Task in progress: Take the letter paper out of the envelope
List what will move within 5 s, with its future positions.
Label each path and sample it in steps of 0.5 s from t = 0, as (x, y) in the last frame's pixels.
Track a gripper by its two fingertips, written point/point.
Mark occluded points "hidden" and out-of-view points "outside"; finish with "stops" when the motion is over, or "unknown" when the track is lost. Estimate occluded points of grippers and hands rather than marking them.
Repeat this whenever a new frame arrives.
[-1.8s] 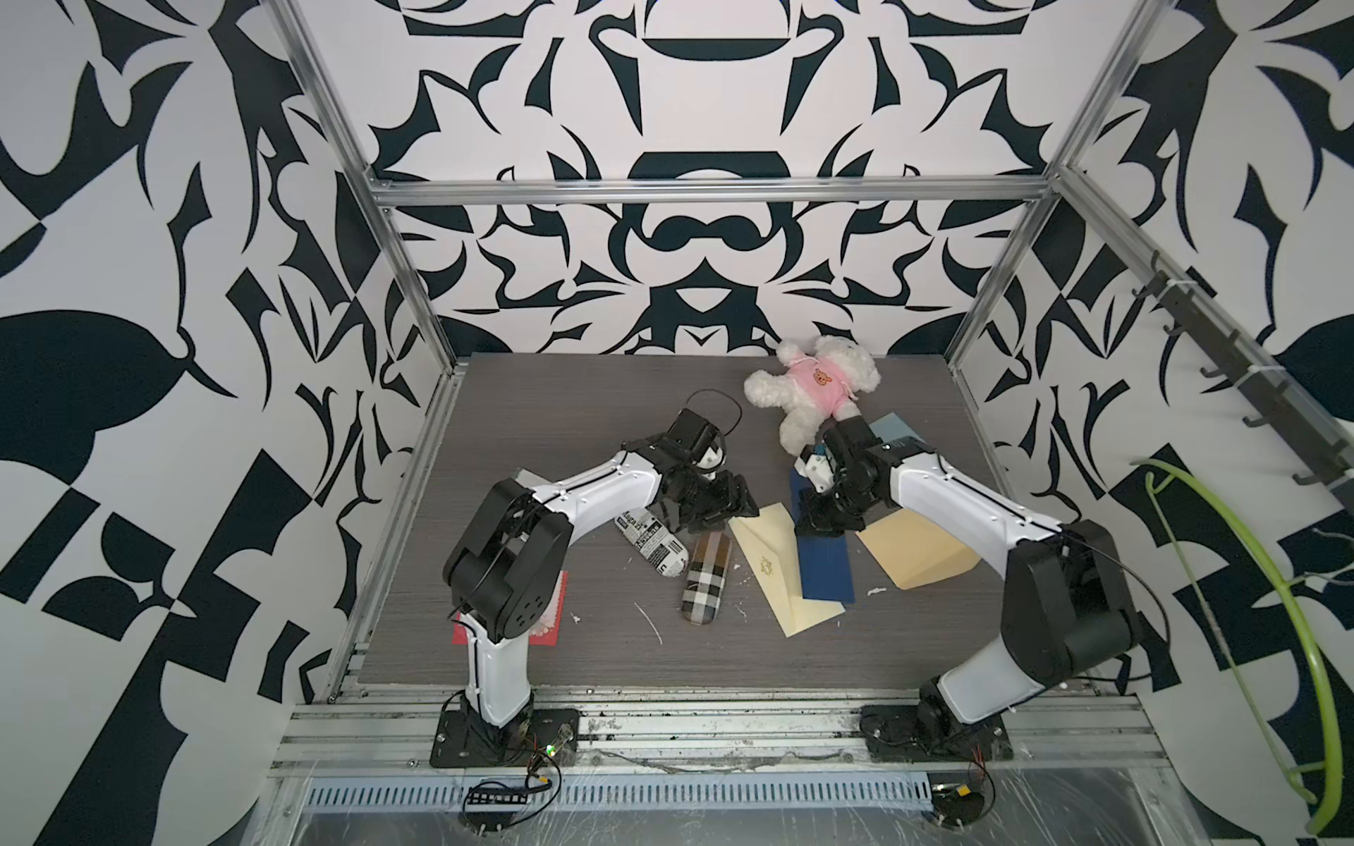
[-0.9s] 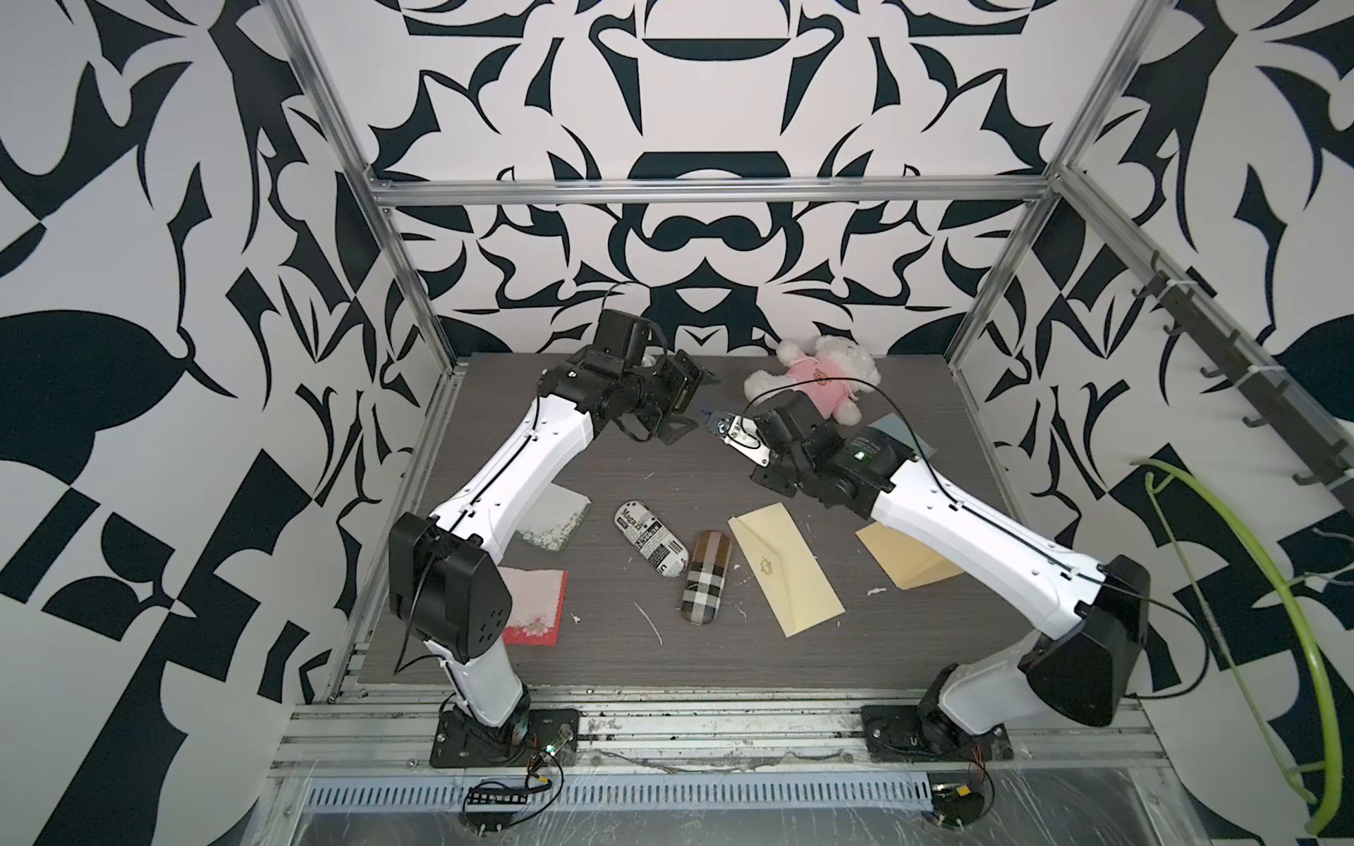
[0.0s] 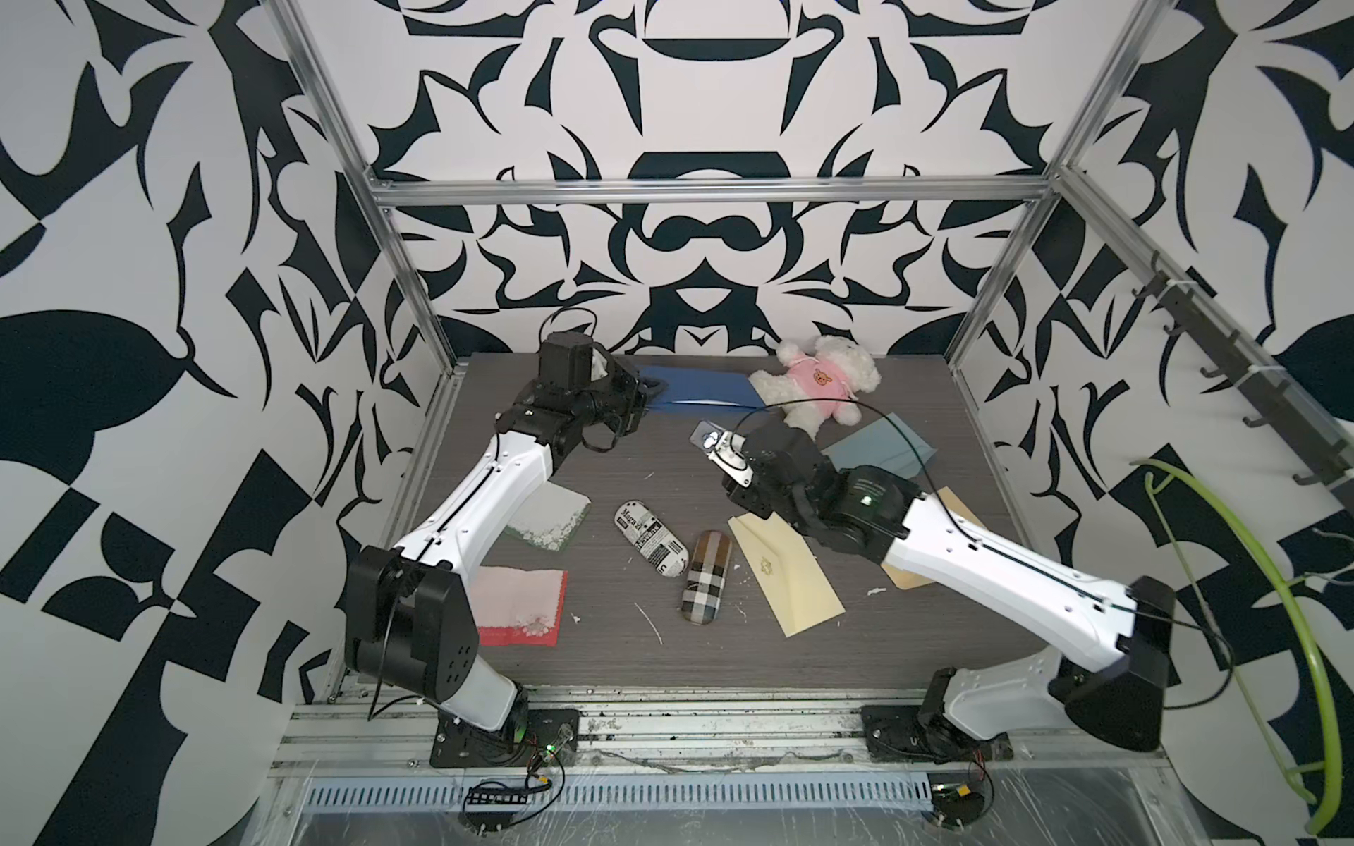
dark blue envelope: (702, 391) (702, 345) (704, 341) (702, 341) (702, 341) (713, 354) (736, 380) (723, 433) (707, 442) (694, 442) (697, 410)
cream letter paper: hidden (707, 351) (709, 349) (707, 349) (707, 349) (717, 360) (740, 382) (727, 433) (712, 440) (701, 440) (704, 410)
robot's left gripper: (667, 386)/(668, 386) (667, 339)/(667, 339) (669, 339)/(669, 338) (669, 338)/(669, 337) (668, 338)/(668, 338) (670, 341)/(671, 338) (650, 361)/(678, 345) (666, 420)/(686, 414) (671, 431)/(684, 424) (679, 426)/(680, 425) (680, 395)/(680, 395)
robot's right gripper: (730, 464)/(748, 437) (768, 378)/(791, 398) (740, 360)/(739, 379) (722, 354)/(721, 361) (719, 356)/(719, 363) (714, 371)/(714, 372) (760, 363)/(761, 363) (738, 446)/(738, 446) (718, 454)/(719, 455) (714, 450)/(714, 450) (733, 439)/(739, 445)

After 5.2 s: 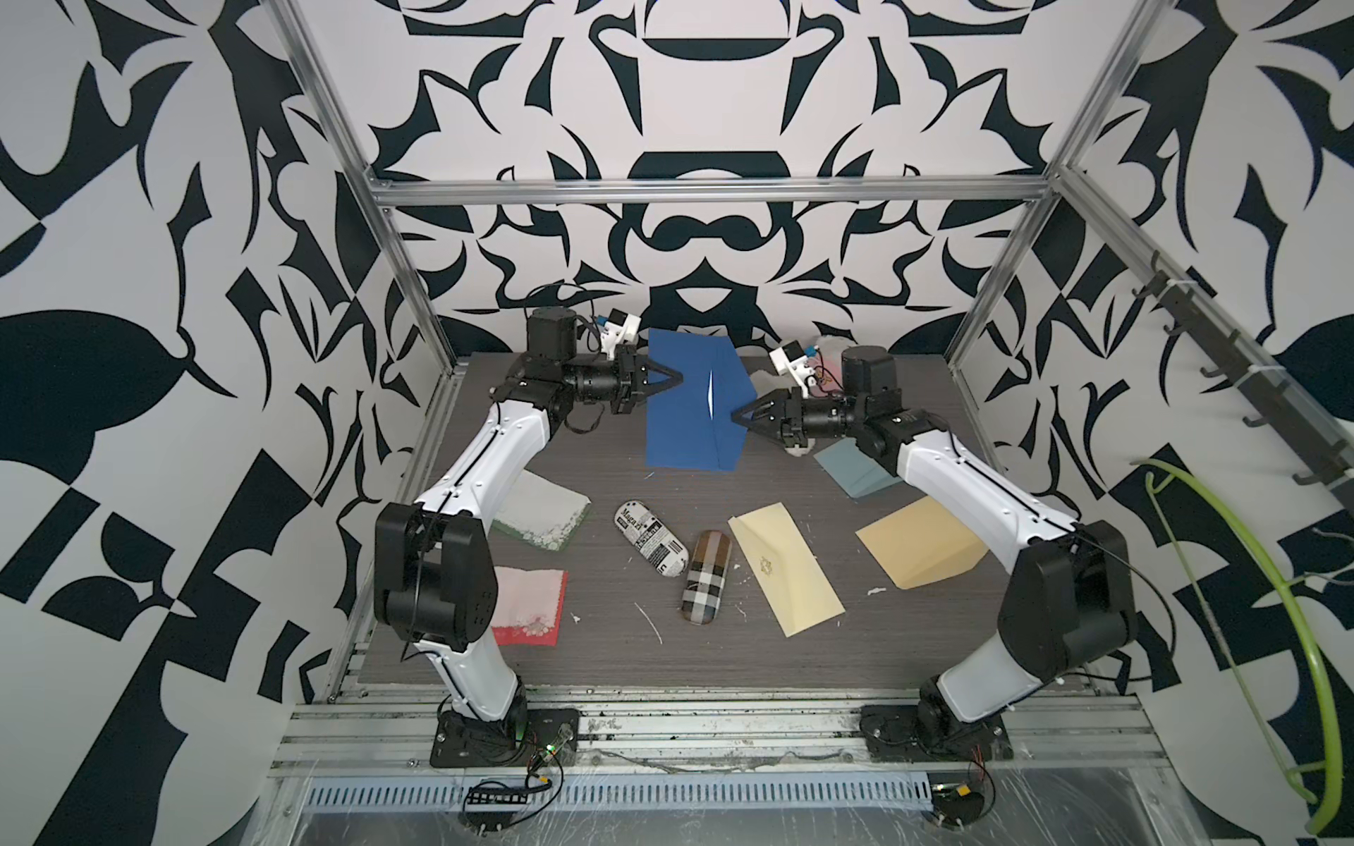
dark blue envelope: (698, 400) (698, 381) (697, 372) (700, 373) (710, 372) (772, 351) (770, 357) (751, 373) (743, 386) (740, 396) (738, 400)
cream letter paper: (704, 400) (707, 379) (707, 370) (708, 369) (718, 368) (774, 347) (772, 353) (753, 371) (745, 383) (741, 391) (738, 396)
robot's left gripper: (681, 379)/(681, 379) (682, 359)/(682, 358) (684, 350)/(684, 350) (684, 352)/(684, 352) (682, 362)/(684, 354) (656, 356)/(670, 336) (727, 346)/(738, 333) (750, 336)/(754, 332) (746, 342)/(748, 341) (737, 341)/(738, 340) (726, 347)/(728, 346)
robot's right gripper: (732, 417)/(738, 424) (728, 390)/(733, 399) (714, 392)/(715, 403) (705, 393)/(704, 400) (706, 398)/(706, 399) (769, 376)/(770, 376) (778, 385)/(779, 385) (755, 401)/(757, 400) (745, 414)/(747, 413) (742, 420)/(743, 419) (744, 430)/(746, 429)

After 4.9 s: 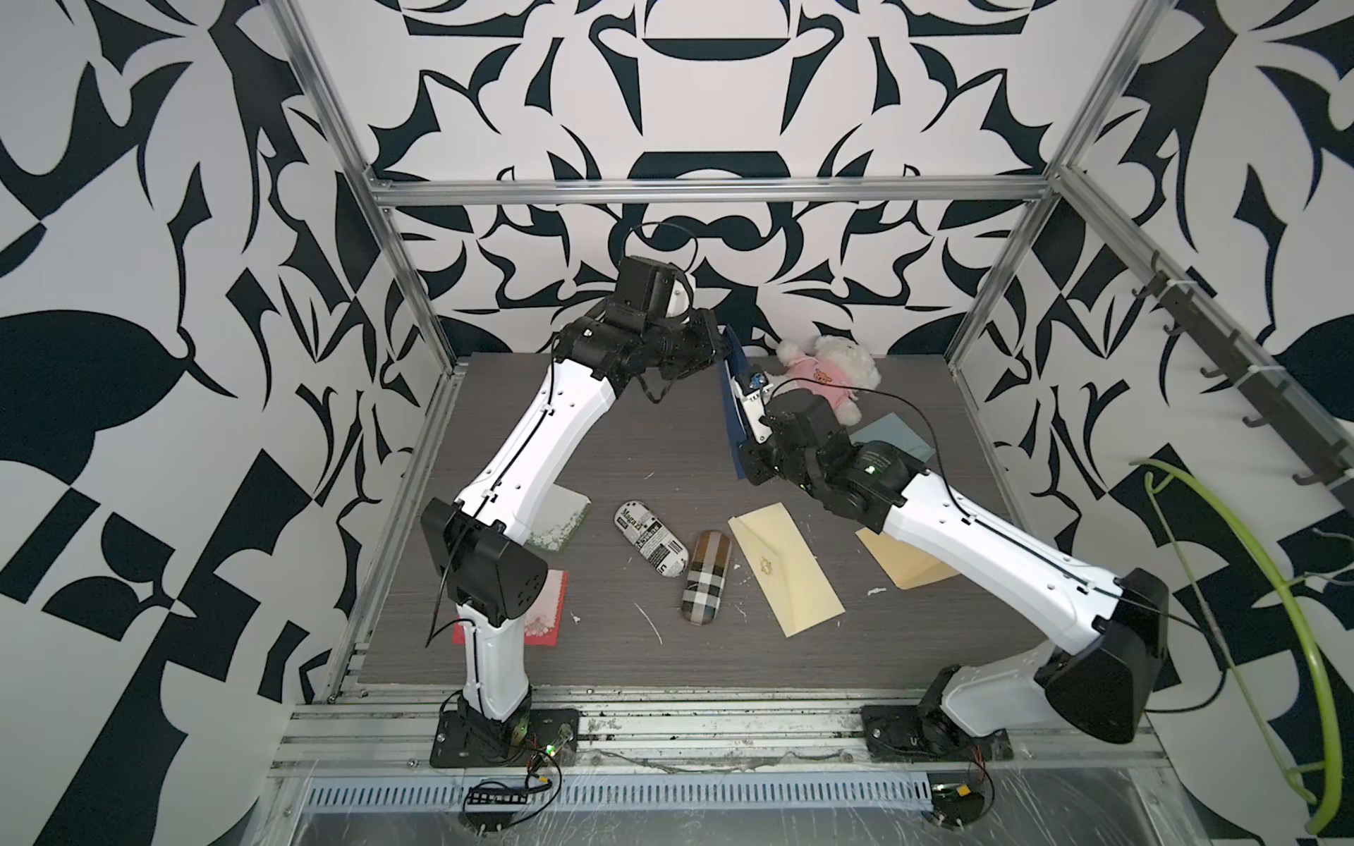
dark blue envelope: (738, 402) (738, 396) (732, 396) (732, 402) (732, 404) (733, 402) (735, 400) (736, 402) (733, 423) (730, 444) (729, 460)
cream letter paper: (738, 396) (738, 396) (736, 396) (734, 398) (732, 400) (732, 396) (732, 391) (729, 389) (712, 400) (695, 410) (681, 419)
robot's left gripper: (728, 347)/(730, 346) (714, 356)/(722, 352) (708, 371)/(728, 361) (714, 391)/(733, 382) (719, 396)/(728, 392) (724, 390)/(724, 390) (727, 381)/(728, 381) (731, 361)/(731, 360) (718, 330)/(718, 329) (670, 336)/(670, 336) (663, 406)/(664, 406)
robot's right gripper: (744, 429)/(746, 428) (749, 432)/(751, 431) (754, 435)/(755, 434) (757, 431)/(758, 430) (752, 431)/(753, 429) (752, 427)/(754, 426) (747, 421)/(749, 420) (750, 421)/(752, 420) (751, 429)/(753, 429) (735, 436)/(736, 436) (728, 471)/(729, 472)

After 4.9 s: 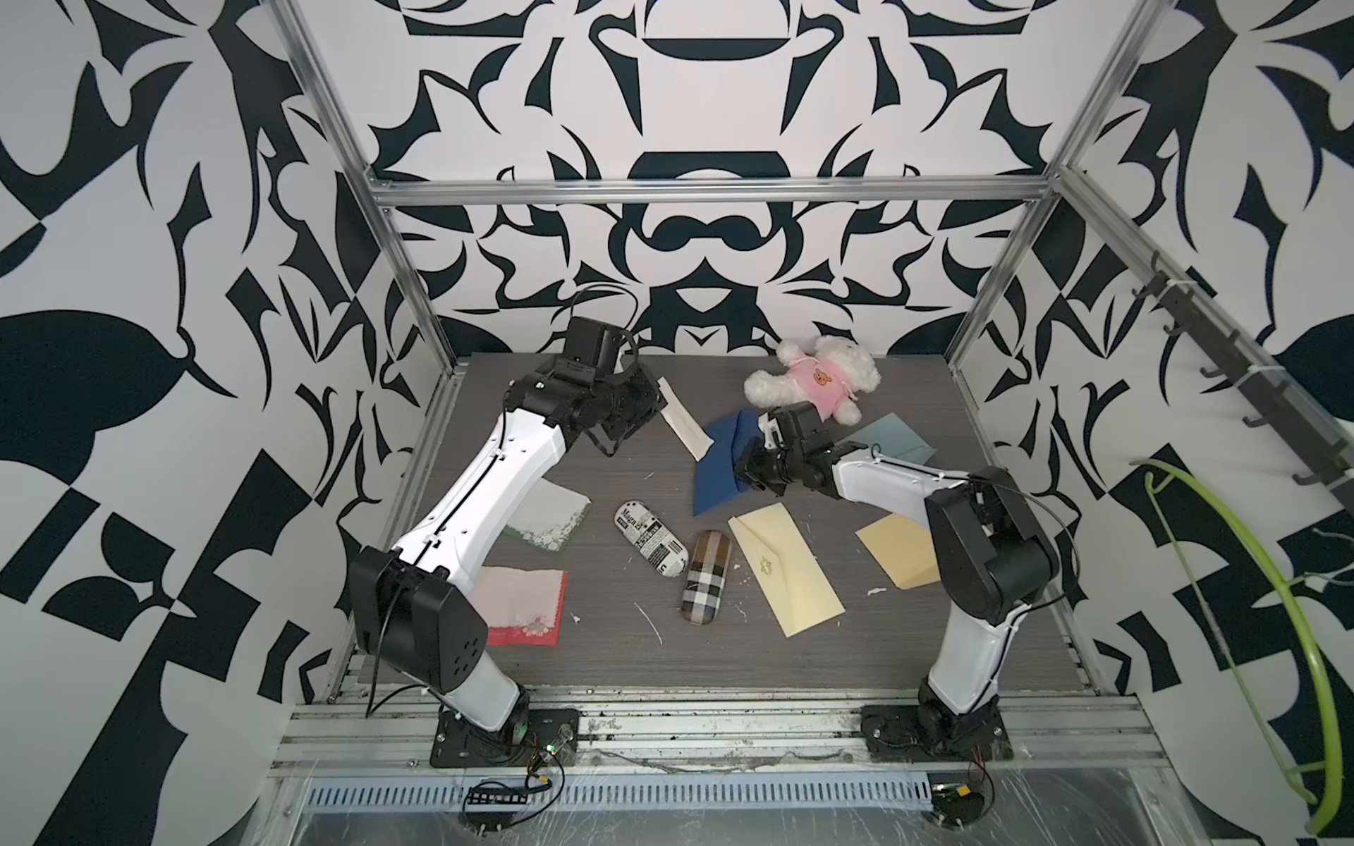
cream letter paper: (681, 419) (678, 419) (680, 418) (683, 417) (719, 383) (734, 387) stops
robot's left gripper: (665, 403)/(665, 403) (661, 404)/(662, 403) (660, 400)/(660, 399) (667, 400)/(668, 400) (700, 367)/(700, 366) (711, 368)/(711, 368) stops
robot's right gripper: (728, 470)/(729, 470) (738, 471)/(743, 475) (751, 470)/(770, 479) (758, 459)/(781, 469) (771, 389)/(788, 411) (768, 391)/(776, 412) (767, 384)/(771, 402) (774, 392)/(779, 411) (774, 403)/(778, 421) (774, 390)/(776, 407) (767, 389)/(768, 404)

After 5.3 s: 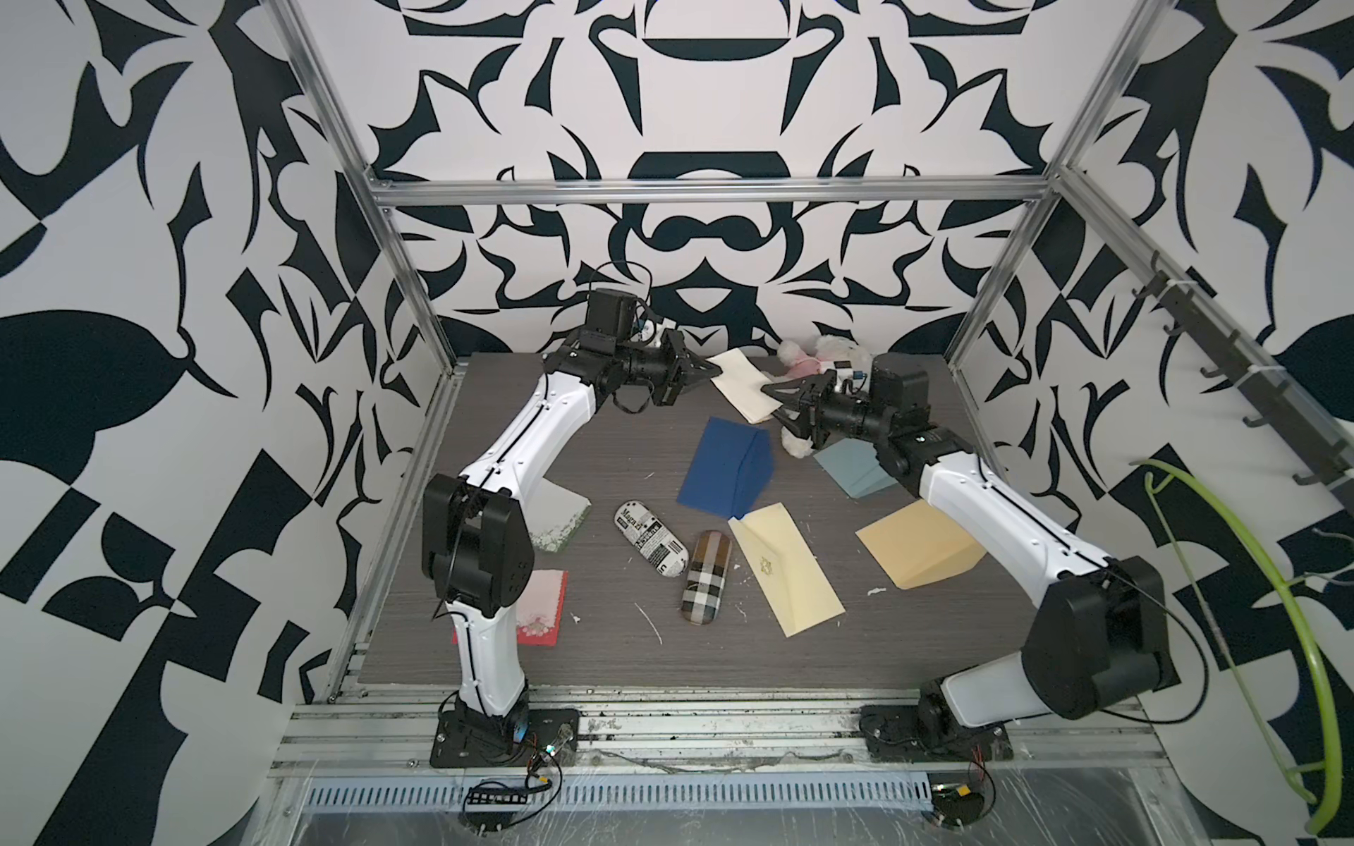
cream letter paper: (745, 387) (748, 384) (758, 378) (765, 374) (748, 372) (726, 384) (721, 390) (718, 382) (715, 379) (713, 402) (684, 404)
robot's left gripper: (721, 373)/(721, 372) (725, 375)/(725, 375) (717, 388)/(731, 360) (689, 343)/(711, 328) (710, 369)/(720, 364) (719, 386)/(725, 383) (717, 385)/(717, 385) (712, 380)/(713, 380) (709, 377)/(711, 376) (702, 390)/(712, 388) (701, 394)/(701, 394)
robot's right gripper: (763, 388)/(764, 403) (751, 389)/(752, 400) (754, 392)/(755, 393) (781, 371)/(782, 371) (750, 383)/(750, 383) (739, 376)/(740, 376) (736, 373)/(737, 373) (740, 387)/(743, 394) (732, 387)/(733, 388) (731, 407)/(731, 408) (731, 409)/(732, 410)

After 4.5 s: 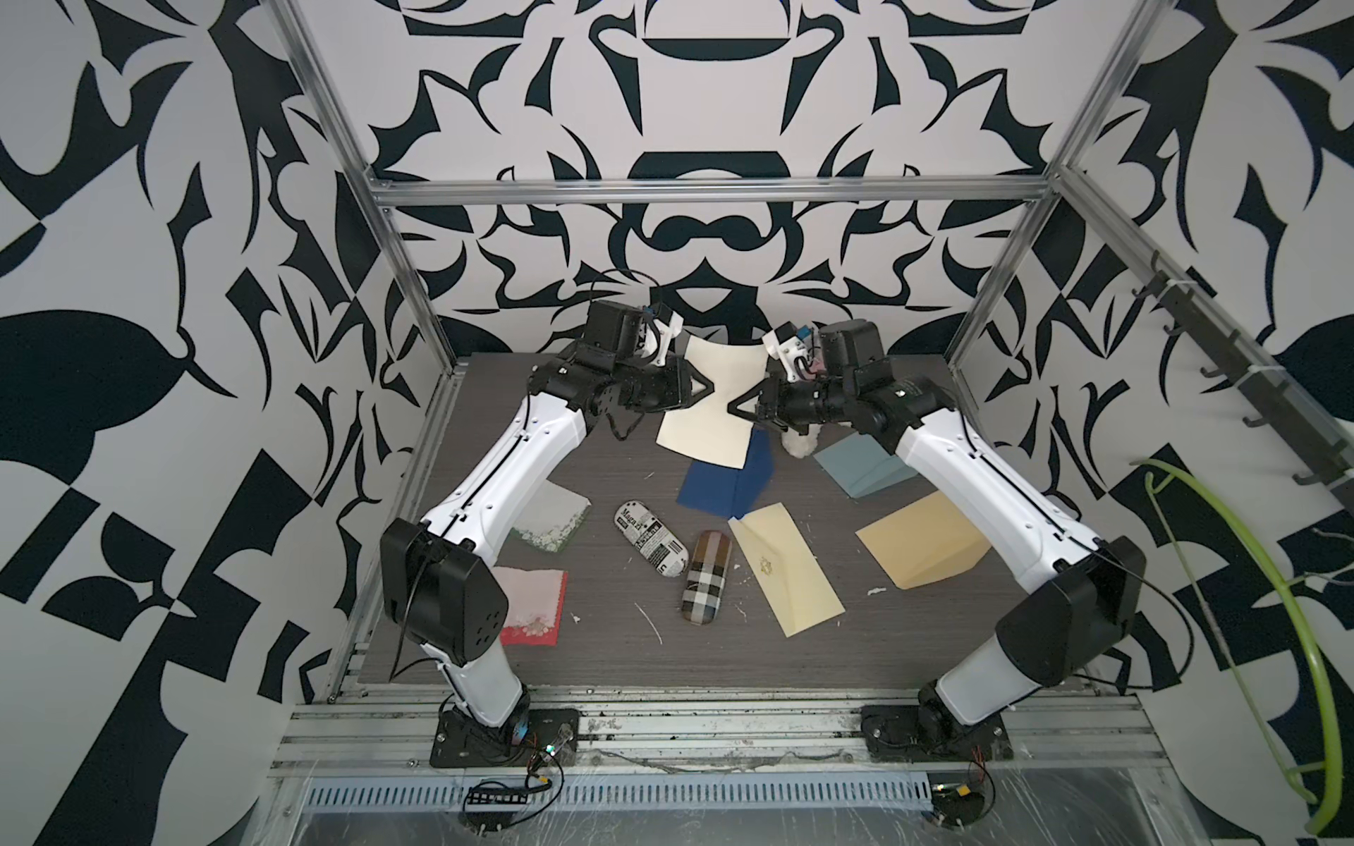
cream letter paper: (713, 402) (684, 404) (655, 405) hidden hidden hidden (541, 423) stops
robot's left gripper: (702, 390)/(712, 388) (701, 394)/(701, 394) (687, 379)/(687, 379) (598, 372)/(598, 372) (562, 401)/(562, 401) (558, 409)/(558, 409) (557, 407)/(571, 408) (571, 401)/(607, 405) (578, 371)/(615, 354) (651, 502)/(681, 478) (660, 525)/(691, 502)
robot's right gripper: (731, 407)/(731, 408) (731, 409)/(732, 410) (743, 416)/(767, 425) (773, 411)/(803, 416) (769, 423)/(798, 427) (764, 428)/(792, 432) (764, 429)/(791, 433) (767, 440)/(794, 445) (773, 453)/(803, 456) (767, 532)/(796, 529) (755, 570)/(780, 564)

